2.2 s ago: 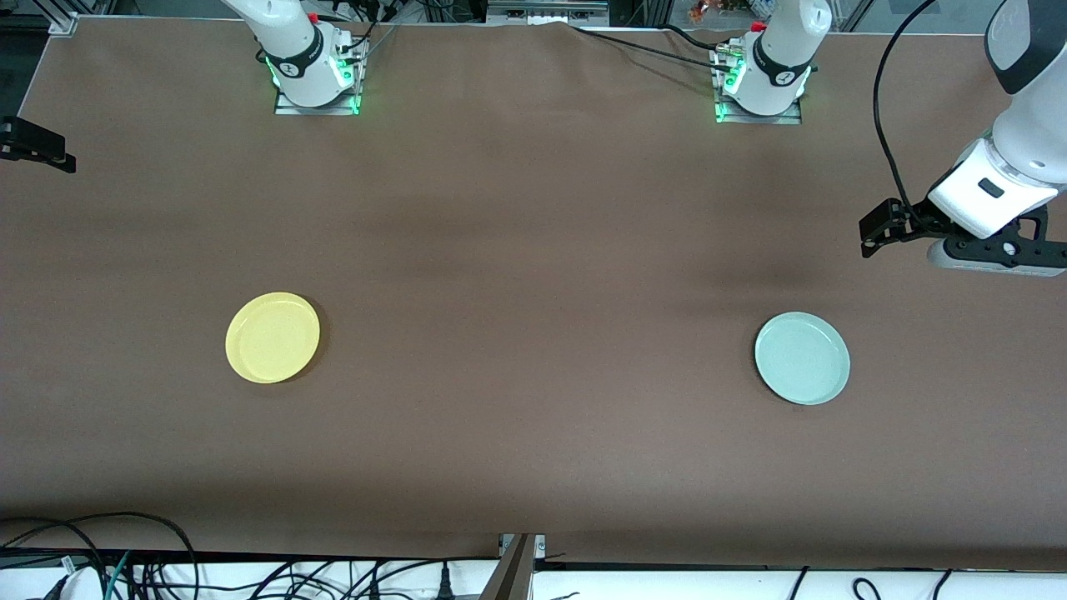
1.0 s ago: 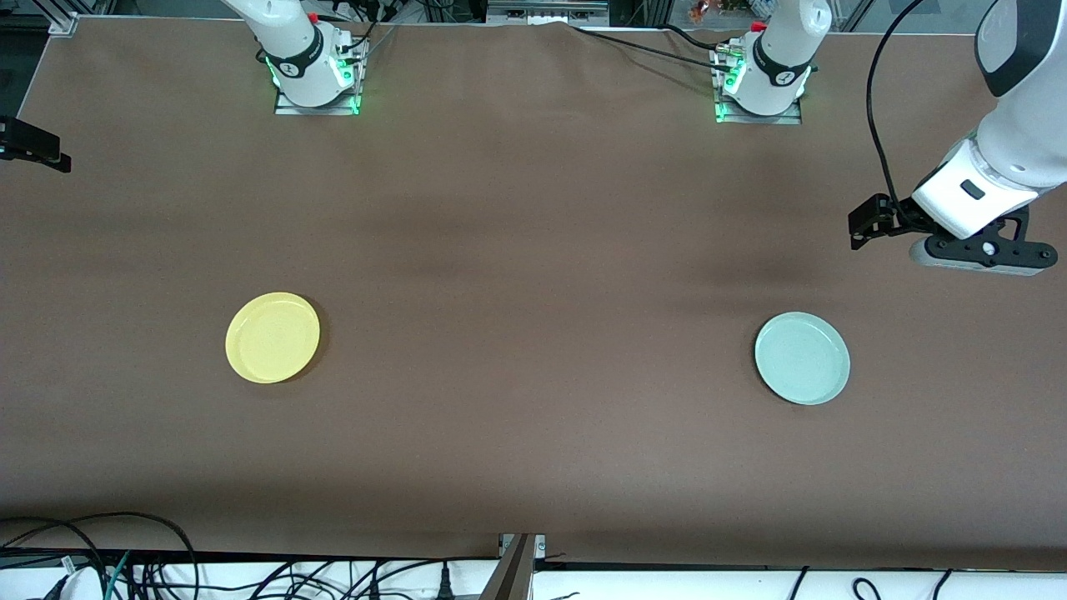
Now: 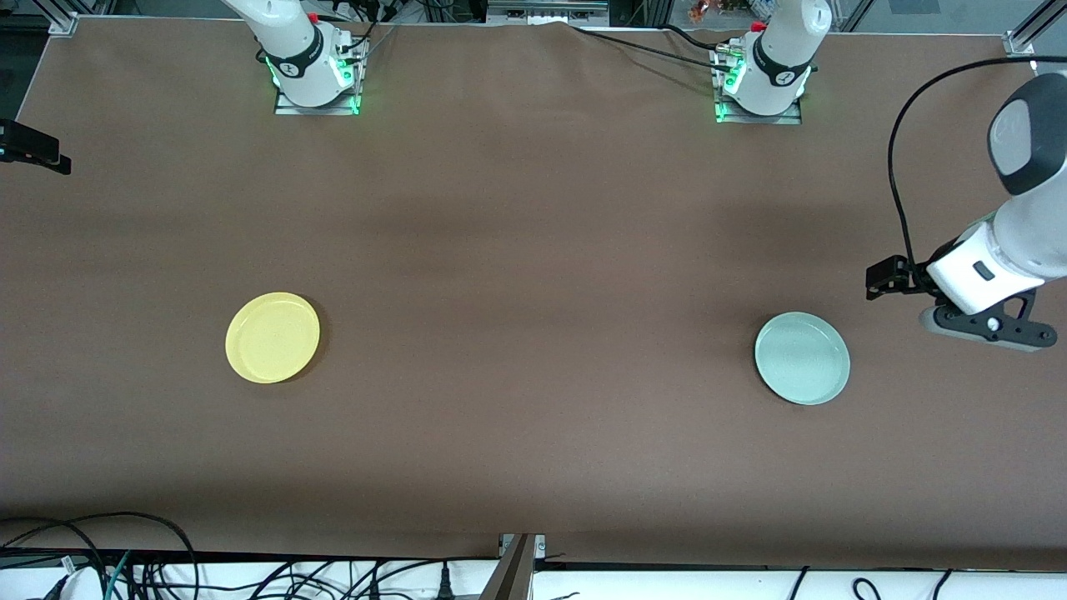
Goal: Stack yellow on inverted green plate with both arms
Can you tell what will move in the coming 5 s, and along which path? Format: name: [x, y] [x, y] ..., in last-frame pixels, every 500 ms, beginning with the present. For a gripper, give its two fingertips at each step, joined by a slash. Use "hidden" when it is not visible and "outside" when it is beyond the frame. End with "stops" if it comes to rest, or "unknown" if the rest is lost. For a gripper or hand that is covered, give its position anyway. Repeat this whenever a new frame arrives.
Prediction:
pale green plate: [802, 358] [802, 358] [802, 358] [802, 358] [800, 355] [788, 351] [773, 347] [729, 320] [691, 293] [667, 288] [646, 288]
robot's left gripper: [870, 295]/[932, 309] [855, 331]/[910, 351] [838, 355]/[882, 381] [823, 366]/[860, 396] [826, 379]/[836, 388] [834, 384]/[836, 386] [820, 381]/[821, 383] [758, 343]/[760, 344] [722, 302]/[724, 303] [681, 273]/[682, 274] [661, 274]/[662, 274]

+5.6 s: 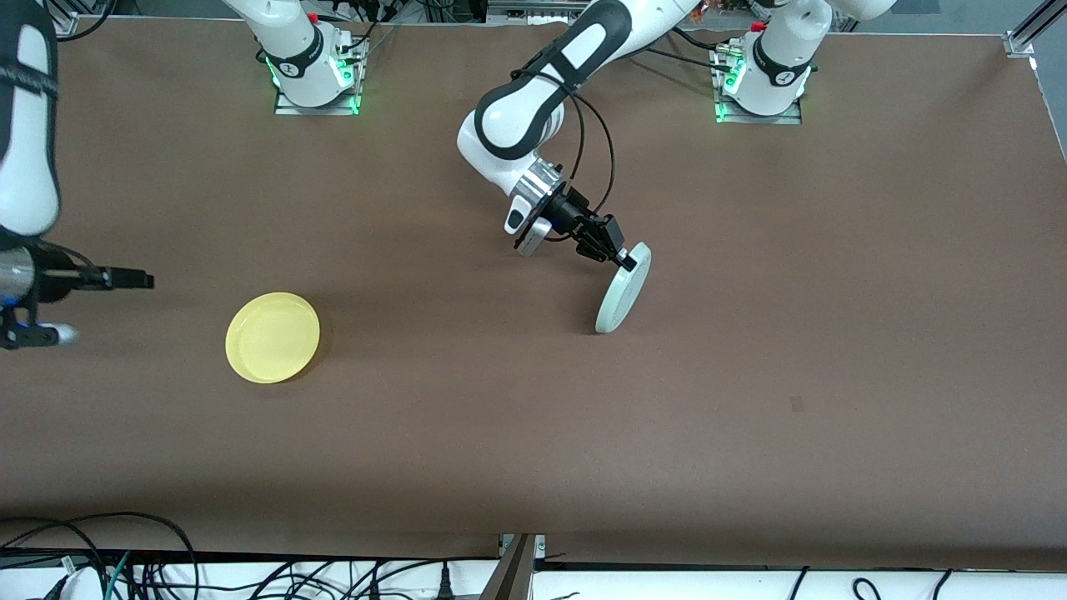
yellow plate: [272, 337] [272, 337] [272, 337] [272, 337] [272, 338] [272, 340] [318, 341] [396, 338] [482, 330] [568, 321] [595, 323]
pale green plate: [622, 288] [610, 288] [597, 287] [585, 287] [582, 294] [580, 301] stops
robot's left gripper: [634, 268]/[635, 268] [627, 268]/[627, 267] [613, 264]/[619, 258] [561, 269]/[592, 256] [515, 287]/[558, 276] [541, 317]/[590, 304] [651, 343]/[708, 340] [760, 337]/[821, 338] [821, 283]/[886, 281] [860, 257]/[925, 255] [863, 216]/[929, 226]
robot's right gripper: [94, 280]/[147, 280] [176, 324]/[216, 327] [196, 323]/[233, 330] [208, 321]/[241, 328] [232, 324]/[237, 325] [228, 328]/[229, 328] [247, 331]/[248, 331] [363, 331]/[364, 331] [479, 323]/[480, 324] [555, 294]/[556, 294] [563, 296]/[564, 297]

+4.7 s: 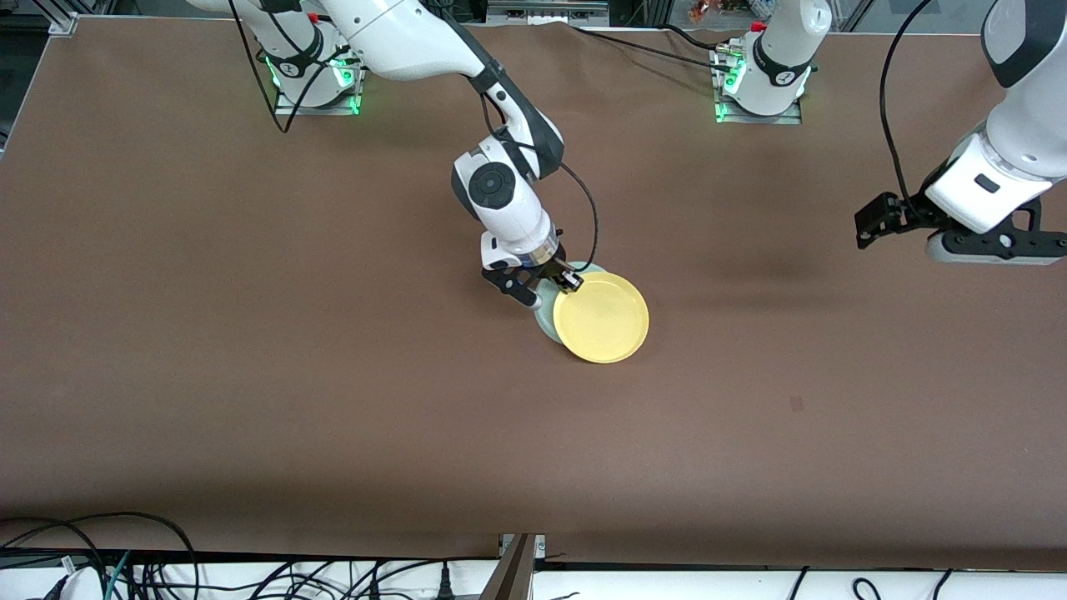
yellow plate: [600, 318] [592, 326] [585, 305] [577, 290] stops
robot's left gripper: [861, 242]/[927, 245] [865, 216]/[931, 225] [863, 219]/[930, 226] [865, 227]/[931, 231] [880, 228]/[949, 231] [884, 228]/[953, 231] [883, 226]/[952, 229] [890, 227]/[961, 228] [874, 221]/[945, 223] stops
robot's right gripper: [566, 291]/[566, 291] [558, 298]/[559, 299] [547, 275]/[548, 276] [539, 266]/[540, 266] [539, 266]/[540, 267] [540, 270]/[541, 271] [516, 279]/[543, 292] [424, 302]/[470, 314] [316, 309]/[368, 313] [194, 291]/[249, 295] [95, 226]/[159, 231]

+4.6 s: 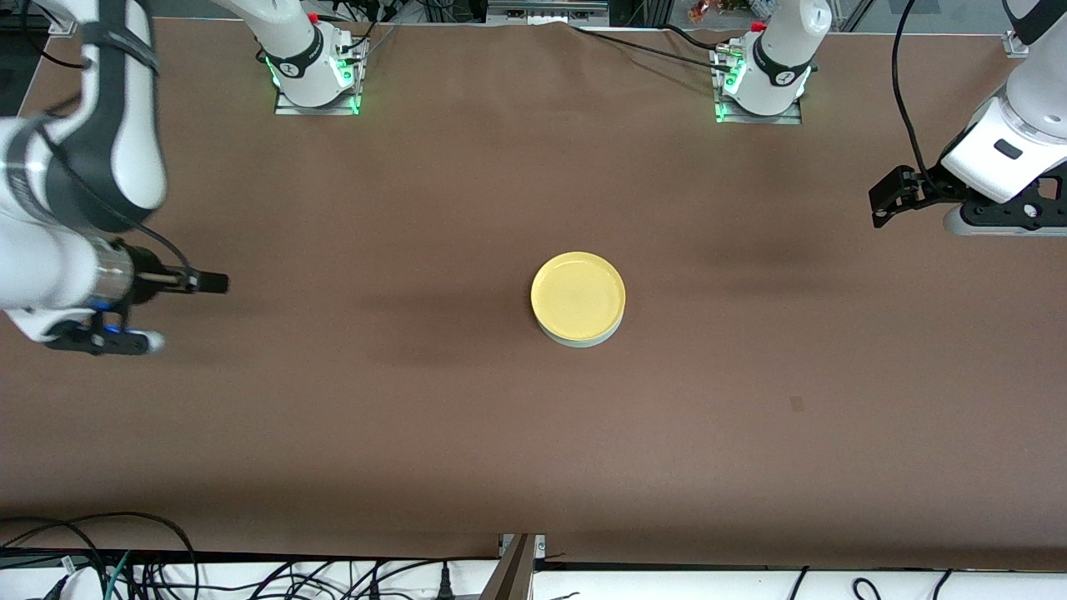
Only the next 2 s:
robot's right gripper: [163, 278]/[221, 283] [67, 205]/[133, 211] [31, 153]/[103, 159] [47, 158]/[119, 162] [48, 160]/[119, 164]

